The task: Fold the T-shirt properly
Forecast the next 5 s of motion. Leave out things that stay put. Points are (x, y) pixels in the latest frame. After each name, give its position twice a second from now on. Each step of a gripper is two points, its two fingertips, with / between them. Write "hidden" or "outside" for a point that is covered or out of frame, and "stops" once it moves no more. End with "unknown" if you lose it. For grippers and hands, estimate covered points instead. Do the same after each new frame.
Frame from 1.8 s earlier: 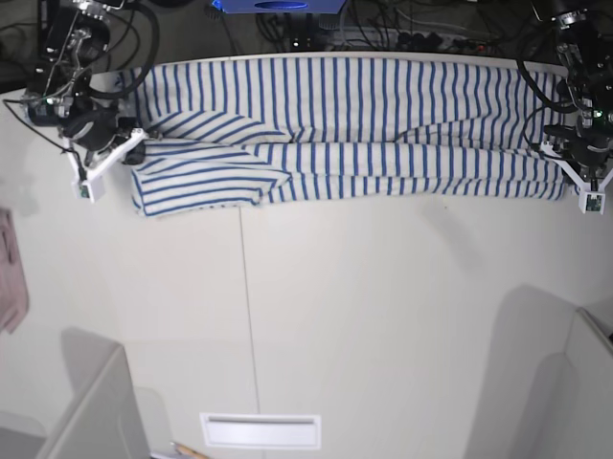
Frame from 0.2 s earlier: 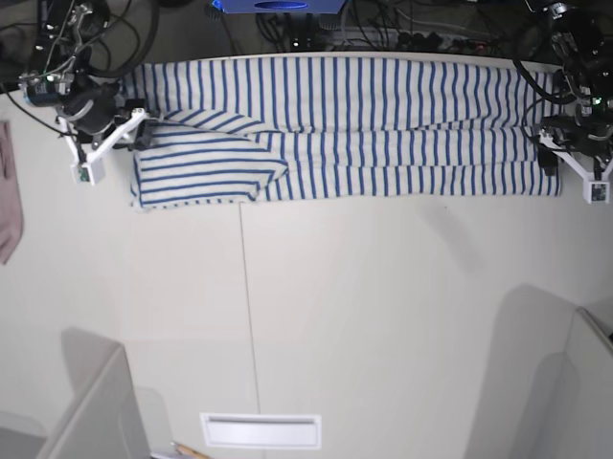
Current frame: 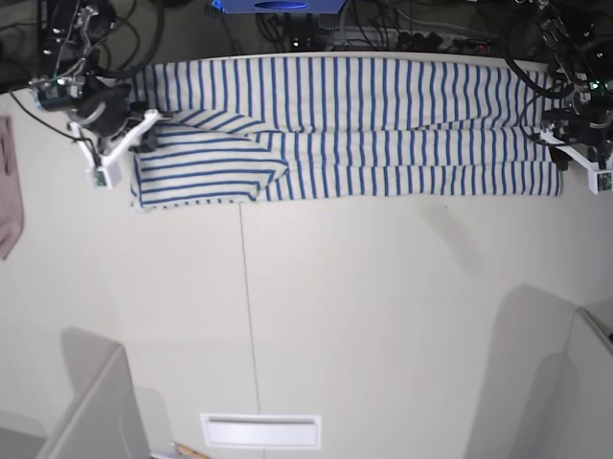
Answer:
blue and white striped T-shirt: (342, 129) (342, 129) (345, 184) (342, 196) (342, 196) (342, 196) (342, 196) (344, 196) (370, 190) (352, 191) (335, 192)
robot's left gripper: (584, 161)/(558, 164) (548, 146)/(547, 146) (550, 190)/(550, 190) (579, 225)/(578, 226) (604, 187)/(587, 196) (585, 182)/(553, 199) (566, 186)/(534, 200) (542, 192)/(539, 193) (567, 195)/(563, 195) (528, 190)/(524, 191) (458, 191)/(454, 191)
robot's right gripper: (154, 154)/(151, 154) (175, 152)/(175, 152) (178, 206)/(177, 206) (169, 245)/(168, 245) (184, 176)/(183, 176) (185, 163)/(185, 163) (185, 164)/(185, 164) (184, 162)/(183, 162) (189, 163)/(189, 163) (189, 165)/(189, 165) (195, 164)/(195, 164)

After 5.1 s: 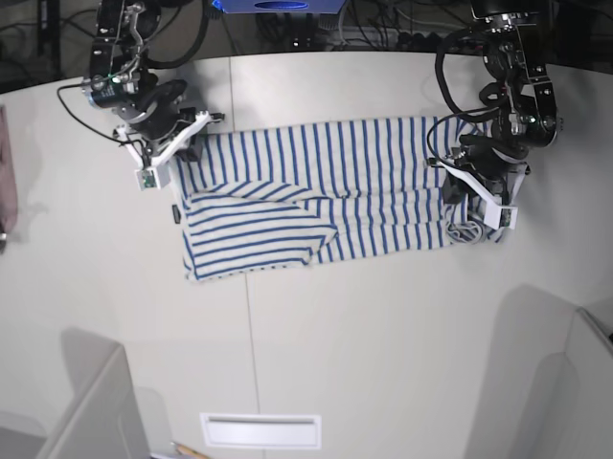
robot's left gripper: (447, 196)/(443, 196) (407, 201)/(403, 200) (400, 206)/(396, 206) (390, 198)/(386, 197) (391, 197)/(387, 197) (401, 199)/(353, 197) (337, 187)/(288, 177) (474, 186)/(473, 186) (579, 150)/(579, 150) (575, 150)/(575, 150) (564, 142)/(564, 143)
robot's right gripper: (195, 163)/(195, 163) (195, 161)/(194, 161) (195, 161)/(194, 161) (195, 161)/(195, 161) (195, 159)/(195, 159) (195, 159)/(195, 159) (195, 162)/(194, 162) (162, 202)/(160, 202) (166, 246)/(146, 230) (206, 218)/(183, 212) (218, 213)/(202, 210)

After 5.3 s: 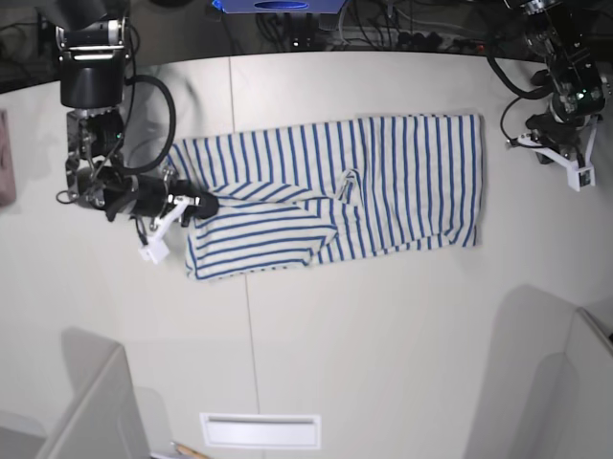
blue and white striped T-shirt: (326, 193) (317, 202) (326, 206) (351, 201) (368, 199) (375, 199) (375, 199) (375, 198) (377, 197) (382, 193) (382, 193)
robot's left gripper: (535, 159)/(535, 159) (454, 167)/(454, 167) (442, 186)/(442, 186) (468, 176)/(468, 176) (477, 167)/(477, 167) (484, 149)/(484, 149) (541, 143)/(540, 143) (571, 144)/(571, 144) (575, 145)/(575, 145) (594, 142)/(594, 142) (599, 142)/(599, 142)
robot's right gripper: (210, 212)/(207, 211) (193, 228)/(190, 228) (234, 256)/(231, 255) (339, 233)/(335, 233) (382, 236)/(378, 236) (415, 216)/(411, 217) (432, 212)/(389, 218) (465, 181)/(422, 202) (492, 131)/(457, 167) (411, 209)/(403, 213) (384, 186)/(384, 186)

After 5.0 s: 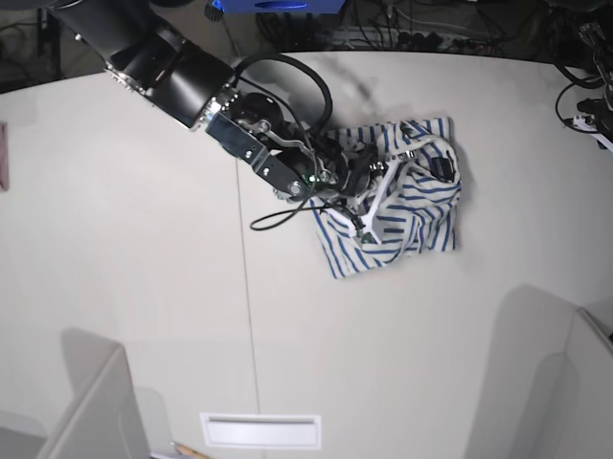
robot's left gripper: (599, 142)/(599, 142) (601, 141)/(601, 141) (594, 147)/(594, 147) (473, 168)/(473, 168) (459, 234)/(458, 234) (487, 263)/(487, 263) (590, 164)/(590, 164) (596, 148)/(596, 148) (531, 150)/(531, 150) (476, 179)/(436, 175) (431, 191)/(415, 194)
robot's right gripper: (384, 186)/(384, 186) (440, 245)/(440, 245) (455, 262)/(455, 263) (306, 250)/(306, 250) (307, 171)/(307, 171) (362, 153)/(362, 154) (395, 138)/(395, 138) (453, 123)/(453, 123) (356, 208)/(356, 208) (305, 189)/(305, 189) (257, 208)/(256, 208)

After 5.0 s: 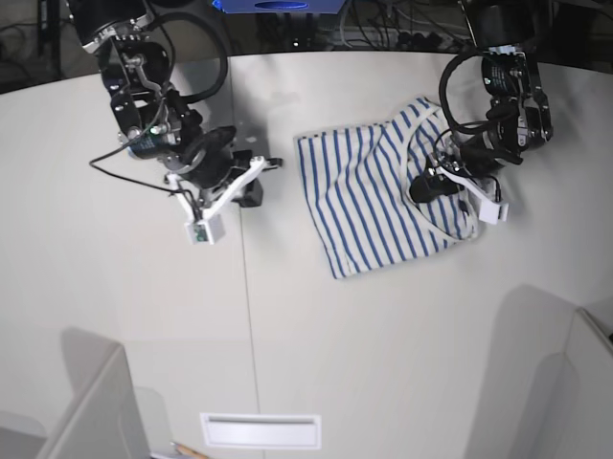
blue and white striped T-shirt: (391, 191) (366, 186) (339, 185) (314, 189) (306, 192) stops
robot's left gripper: (431, 191)/(415, 194) (397, 203)/(391, 198) (355, 218)/(355, 210) (304, 213)/(305, 204) (300, 213)/(302, 205) (299, 254)/(304, 208) (311, 321)/(290, 258) (428, 185)/(428, 185) (455, 20)/(455, 20) outside outside
robot's right gripper: (257, 208)/(256, 208) (164, 196)/(164, 196) (164, 155)/(164, 155) (157, 137)/(157, 137) (162, 135)/(162, 135) (161, 139)/(161, 139) (155, 146)/(154, 145) (145, 115)/(145, 115) (158, 15)/(158, 15) outside outside

